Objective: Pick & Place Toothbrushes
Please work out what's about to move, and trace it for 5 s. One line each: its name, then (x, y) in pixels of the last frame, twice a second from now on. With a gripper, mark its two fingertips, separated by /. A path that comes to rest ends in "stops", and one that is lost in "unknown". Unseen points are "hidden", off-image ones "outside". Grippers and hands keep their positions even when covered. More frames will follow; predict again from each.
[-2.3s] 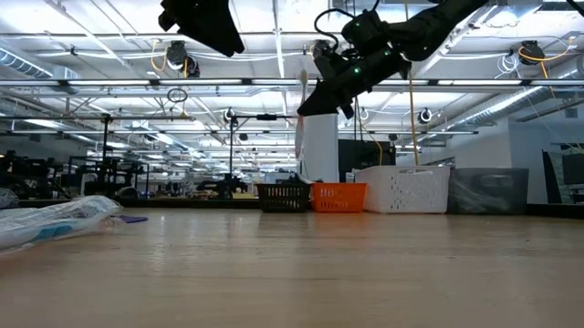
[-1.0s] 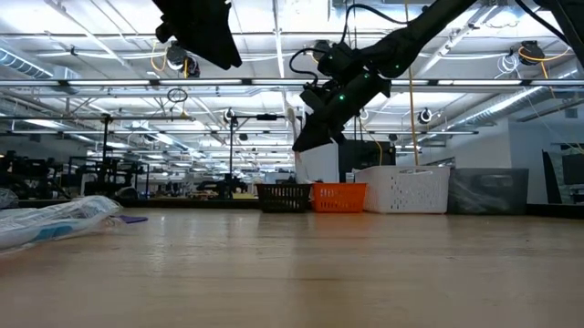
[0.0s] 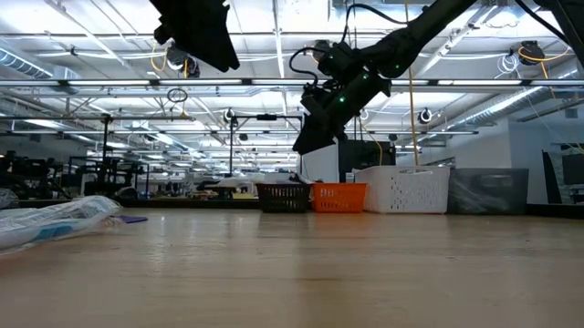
blue wrapped toothbrush: (5, 198) (5, 198) (5, 198) (5, 198) (9, 199) (58, 165) (106, 132) (167, 105) (215, 78) (239, 61) (255, 54)
robot's left gripper: (228, 70)/(238, 68) (175, 97)/(182, 90) (32, 154)/(50, 144) outside outside outside (126, 100)/(126, 100) (192, 73)/(192, 73) (234, 48)/(234, 48) (265, 34)/(265, 34) (283, 23)/(283, 23)
robot's right gripper: (296, 151)/(301, 154) (280, 138)/(283, 144) (273, 133)/(275, 141) (279, 145)/(280, 151) (283, 150)/(284, 157) (283, 150)/(284, 156) (281, 148)/(282, 155) (251, 113)/(252, 121) (240, 83)/(239, 93) (254, 53)/(251, 64) (267, 37)/(267, 49)

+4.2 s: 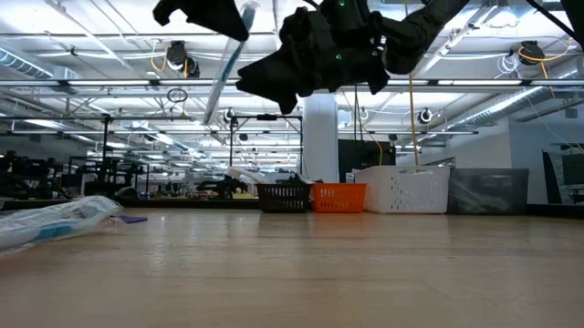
blue wrapped toothbrush: (229, 66) (245, 59) (261, 52) (267, 59) (297, 94) (333, 120) (344, 131) (344, 141) (345, 152) (343, 162) (327, 176)
robot's left gripper: (247, 37)/(247, 37) (278, 22)/(278, 22) (283, 24)/(283, 24) (280, 27)/(285, 24) (255, 34)/(262, 30) (242, 50)/(248, 47) stops
robot's right gripper: (240, 71)/(238, 82) (264, 49)/(262, 60) (267, 40)/(267, 46) (267, 44)/(267, 46) (292, 83)/(292, 84) (332, 113)/(332, 114) (344, 122)/(344, 123) (341, 135)/(342, 135) (342, 147)/(343, 148) (340, 157)/(341, 158) (341, 159)/(345, 161)

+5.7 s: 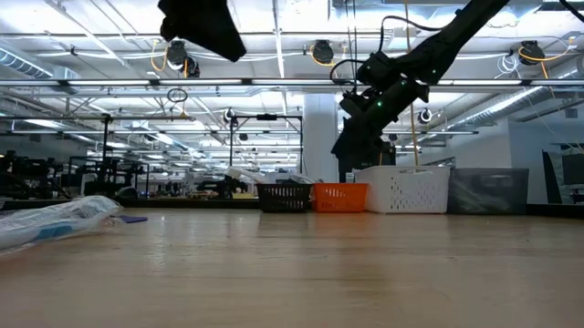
blue wrapped toothbrush: (50, 223) (50, 223) (50, 223) (51, 223) (56, 225) (65, 222) (77, 208) (87, 171) (164, 117) (243, 68) (262, 60)
robot's left gripper: (239, 59)/(245, 55) (169, 110)/(177, 104) (116, 170)/(128, 159) (90, 194)/(104, 184) (88, 215)/(110, 200) (101, 234)/(128, 221) (134, 215)/(136, 214) (167, 168)/(167, 167) (229, 66)/(229, 66) (262, 31)/(263, 31) (274, 28)/(275, 28)
robot's right gripper: (334, 155)/(338, 159) (314, 139)/(316, 144) (310, 136)/(312, 142) (310, 136)/(312, 142) (310, 137)/(312, 142) (311, 138)/(313, 143) (312, 139)/(314, 144) (313, 140)/(314, 144) (307, 127)/(307, 134) (287, 83)/(285, 92) (274, 45)/(270, 56)

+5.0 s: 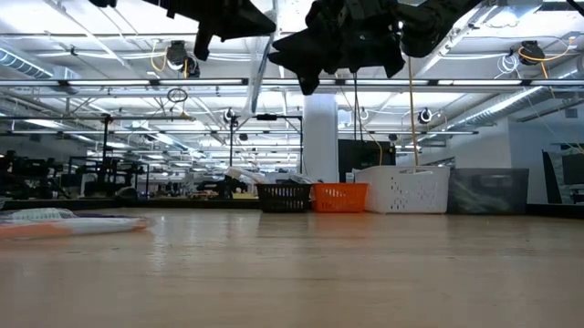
blue wrapped toothbrush: (262, 60) (263, 64) (264, 69) (276, 85) (303, 109) (331, 132) (343, 152) (332, 166) (321, 179) stops
robot's left gripper: (274, 28)/(275, 28) (280, 29)/(280, 29) (282, 33)/(283, 32) (268, 35)/(274, 27) (245, 49)/(250, 40) (239, 59)/(244, 50) (239, 60)/(244, 52) (238, 60)/(244, 51) (239, 60)/(244, 51) (211, 96)/(216, 86) (88, 140)/(97, 129)
robot's right gripper: (274, 45)/(270, 56) (271, 40)/(268, 52) (268, 42)/(267, 44) (276, 65)/(276, 66) (313, 109)/(314, 110) (341, 134)/(342, 135) (347, 142)/(347, 142) (347, 146)/(348, 147) (341, 146)/(345, 149) (332, 139)/(336, 143) (320, 131)/(323, 136)

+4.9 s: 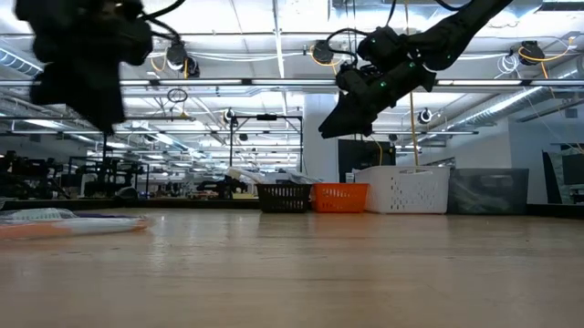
pink wrapped toothbrush: hidden hidden hidden hidden hidden (55, 124) (219, 98) (266, 71) (269, 74) (272, 77) (275, 80)
robot's left gripper: (117, 136)/(126, 125) outside outside outside outside (109, 96)/(109, 96) (230, 43)/(230, 43) (265, 20)/(265, 20) (278, 25)/(278, 25) (275, 32)/(275, 32) (275, 34)/(275, 34)
robot's right gripper: (321, 132)/(324, 137) (319, 131)/(322, 136) (320, 131)/(322, 136) (320, 132)/(323, 137) (320, 132)/(323, 137) (321, 133)/(324, 138) (311, 122)/(312, 128) (285, 71)/(285, 80) (282, 60)/(281, 70) (283, 66)/(284, 75) (281, 53)/(280, 64)

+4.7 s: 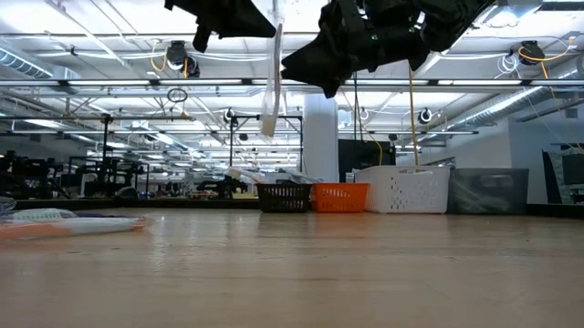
pink wrapped toothbrush: (273, 78) (277, 81) (281, 84) (286, 87) (292, 97) (299, 106) (300, 125) (297, 151) (293, 153) (287, 166) (283, 183)
robot's left gripper: (275, 32)/(275, 32) (275, 34)/(275, 34) (280, 26)/(280, 26) (289, 36)/(289, 36) (280, 41)/(283, 37) (277, 65)/(284, 57) (278, 77)/(286, 69) (278, 77)/(285, 70) (278, 77)/(285, 70) (276, 80)/(283, 73) (215, 122)/(222, 114)
robot's right gripper: (283, 64)/(283, 74) (279, 42)/(277, 53) (277, 51)/(277, 61) (279, 60)/(279, 62) (283, 73)/(283, 74) (295, 84)/(296, 85) (292, 120)/(293, 120) (290, 140)/(291, 141) (290, 141)/(294, 144) (289, 140)/(295, 146) (276, 135)/(280, 143)

